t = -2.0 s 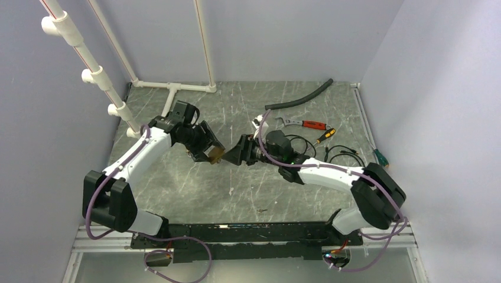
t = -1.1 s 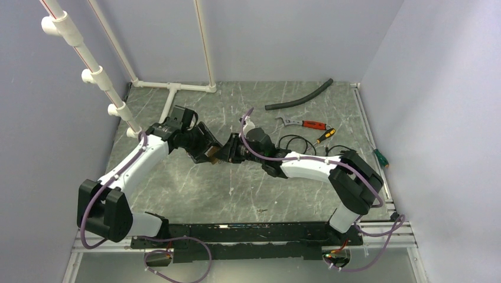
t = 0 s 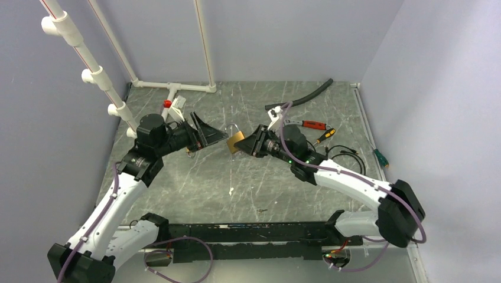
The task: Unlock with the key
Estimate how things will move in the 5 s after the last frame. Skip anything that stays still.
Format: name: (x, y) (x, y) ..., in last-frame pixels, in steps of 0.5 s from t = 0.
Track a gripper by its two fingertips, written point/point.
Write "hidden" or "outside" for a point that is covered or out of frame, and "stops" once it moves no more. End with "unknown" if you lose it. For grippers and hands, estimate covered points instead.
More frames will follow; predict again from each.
large brass padlock: (234, 140) (233, 138) (232, 135) (225, 129) (218, 134) (217, 133) (217, 135) stops
silver key: hidden (241, 152) (241, 149) hidden hidden (228, 146) stops
robot's left gripper: (217, 139)/(226, 134) (216, 137)/(220, 140) (220, 138)/(224, 141) (218, 139)/(222, 142) (217, 137)/(220, 140) (216, 133)/(217, 133) (216, 135)/(216, 135) (217, 140)/(218, 140) (216, 138)/(216, 138) stops
robot's right gripper: (235, 144)/(237, 144) (235, 142)/(236, 142) (233, 139)/(234, 139) (228, 135)/(228, 134) (220, 139)/(220, 139) (219, 138)/(218, 137) (224, 139)/(222, 136) (230, 149)/(231, 144) (228, 149)/(229, 148) stops

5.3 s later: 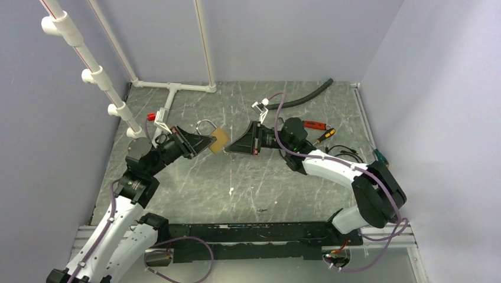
robot's left gripper: (214, 137)/(214, 137) (212, 137)/(213, 137) (212, 135)/(213, 135) (212, 133)/(213, 133) (213, 134)/(214, 134) (213, 133)/(214, 134) (215, 133)/(216, 134) (216, 139)/(216, 141) (217, 145)/(217, 146) stops
robot's right gripper: (225, 149)/(225, 149) (223, 148)/(223, 148) (222, 143)/(222, 143) (222, 140)/(222, 140) (224, 140)/(224, 140) (224, 138)/(224, 138) (226, 139)/(226, 139) (233, 140)/(229, 140) (233, 141)/(233, 134) (231, 144)/(234, 136) (226, 152)/(227, 146)

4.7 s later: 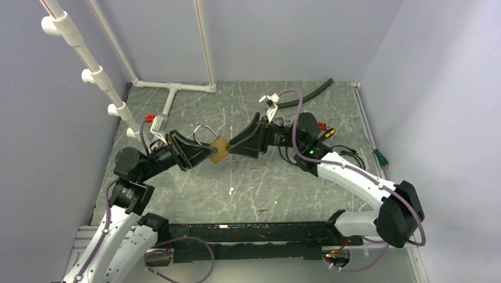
large brass padlock: (215, 146) (215, 146) (215, 146) (213, 151) (219, 150) (218, 156) (218, 157) (217, 160) (215, 163) (216, 168) (217, 169)
robot's left gripper: (215, 147)/(215, 148) (215, 146)/(216, 147) (215, 147)/(215, 147) (204, 147)/(213, 153) (192, 153)/(194, 154) (204, 148)/(204, 148) (209, 146)/(209, 146) (209, 147)/(210, 147) (199, 148)/(212, 148) (200, 156)/(213, 156) (202, 160)/(214, 159)
robot's right gripper: (229, 150)/(229, 142) (221, 156)/(221, 150) (216, 157)/(215, 155) (215, 160)/(215, 158) (221, 158)/(223, 157) (222, 165)/(223, 163) (221, 166)/(223, 164) (220, 168)/(221, 166) (218, 170)/(219, 168) (220, 175)/(221, 172) (222, 176)/(222, 173)

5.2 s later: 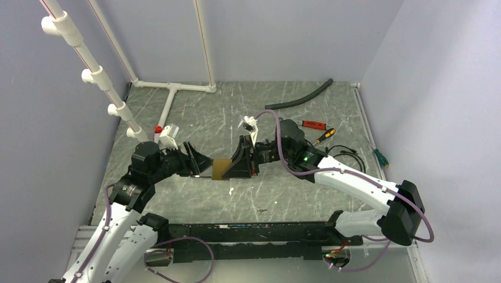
large brass padlock: (217, 169) (215, 164) (217, 163) (231, 151) (229, 145) (229, 137) (230, 133) stops
robot's left gripper: (202, 161)/(214, 160) (202, 161)/(214, 161) (181, 154)/(202, 151) (159, 154)/(184, 151) (157, 154)/(182, 151) (157, 154)/(182, 151) (159, 153)/(183, 150) (168, 157)/(191, 155) (199, 156)/(217, 158) (239, 183)/(248, 199) (253, 194)/(253, 210)
robot's right gripper: (222, 175)/(222, 171) (218, 166)/(218, 162) (218, 168)/(218, 164) (234, 149)/(236, 147) (226, 146)/(229, 147) (231, 135)/(232, 136) (233, 129)/(241, 134) (247, 129)/(257, 132) (253, 179)/(265, 177) (294, 163)/(313, 171) (299, 161)/(320, 169)

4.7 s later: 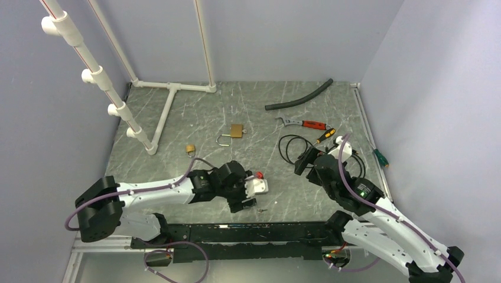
robot's left gripper: (246, 189)/(248, 207) (254, 198)/(252, 211) (259, 205)/(258, 212) (261, 210)/(261, 210) (262, 198)/(262, 198) (259, 173)/(259, 173) (263, 164)/(263, 164) (262, 159)/(262, 159) stops
robot's right gripper: (297, 162)/(318, 170) (298, 161)/(319, 169) (299, 161)/(320, 169) (299, 161)/(320, 169) (293, 160)/(313, 167) (283, 144)/(294, 154) (267, 145)/(274, 151) (264, 149)/(267, 152) (263, 151)/(265, 152) stops

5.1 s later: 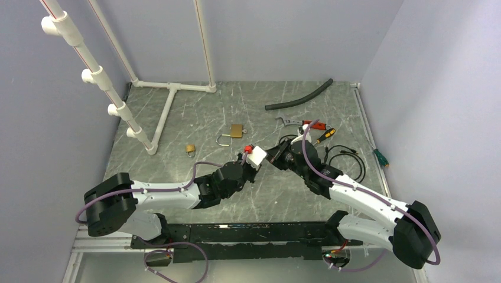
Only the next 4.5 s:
robot's left gripper: (261, 158)/(261, 158) (251, 155)/(265, 168) (231, 154)/(243, 166) (212, 149)/(228, 154) (181, 157)/(202, 154) (181, 156)/(200, 153) (188, 145)/(195, 144) (211, 156)/(216, 157) (194, 149)/(212, 152) (185, 146)/(204, 149)
robot's right gripper: (262, 153)/(262, 153) (264, 153)/(265, 154) (260, 155)/(260, 155) (257, 161)/(257, 160) (259, 163)/(259, 163) (259, 166)/(259, 166) (260, 170)/(260, 170) (260, 172)/(260, 172) (259, 173)/(259, 172) (263, 173)/(263, 173)

